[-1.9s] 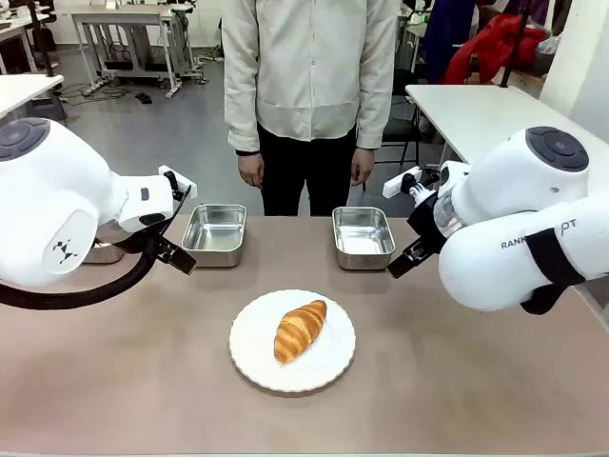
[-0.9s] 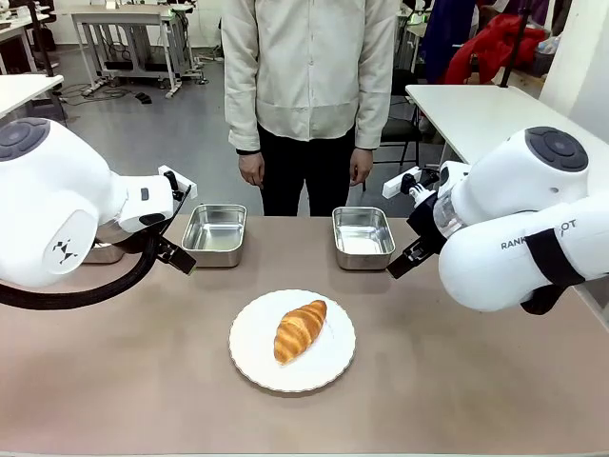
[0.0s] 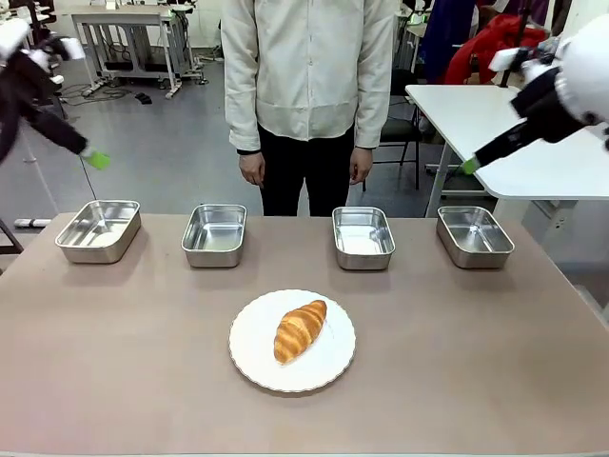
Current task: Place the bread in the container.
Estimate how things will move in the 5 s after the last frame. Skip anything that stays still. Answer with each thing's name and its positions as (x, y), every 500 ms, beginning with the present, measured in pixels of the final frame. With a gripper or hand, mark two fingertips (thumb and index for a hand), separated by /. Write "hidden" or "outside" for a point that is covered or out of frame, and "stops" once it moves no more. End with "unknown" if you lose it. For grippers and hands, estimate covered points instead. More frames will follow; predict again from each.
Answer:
robot's left gripper: (107, 169)/(95, 158) (57, 179)/(61, 163) (56, 169)/(58, 155) (6, 124)/(5, 112) (0, 116)/outside (6, 121)/outside stops
robot's right gripper: (495, 156)/(467, 169) (518, 164)/(500, 178) (528, 160)/(509, 174) (589, 140)/(573, 152) (600, 133)/(583, 143) stops

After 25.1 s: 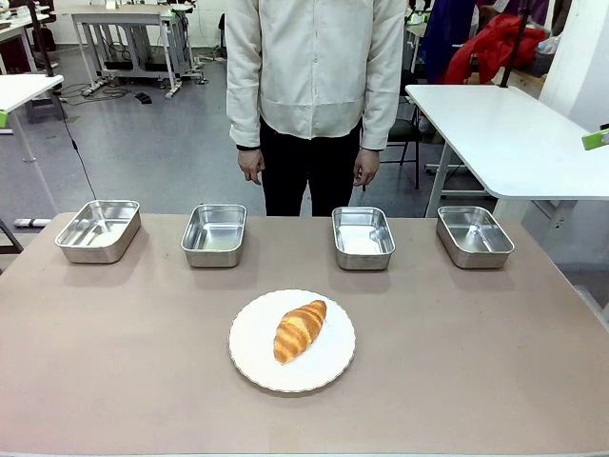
hand on the left: (262, 171)/(260, 185) (262, 173)/(261, 184) (262, 175)/(262, 184) (262, 176)/(262, 185) (262, 176)/(262, 185) (262, 176)/(262, 185) (262, 176)/(262, 184) (263, 176)/(263, 183) (265, 177)/(265, 184) (272, 175)/(271, 181) (280, 175)/(280, 181)
hand on the right: (356, 177)/(355, 186) (356, 178)/(355, 186) (355, 177)/(355, 184) (355, 177)/(355, 185) (355, 177)/(354, 185) (354, 177)/(353, 185) (354, 177)/(354, 184) (354, 177)/(354, 184) (360, 185)/(361, 194) (354, 192)/(359, 202) (353, 192)/(357, 206)

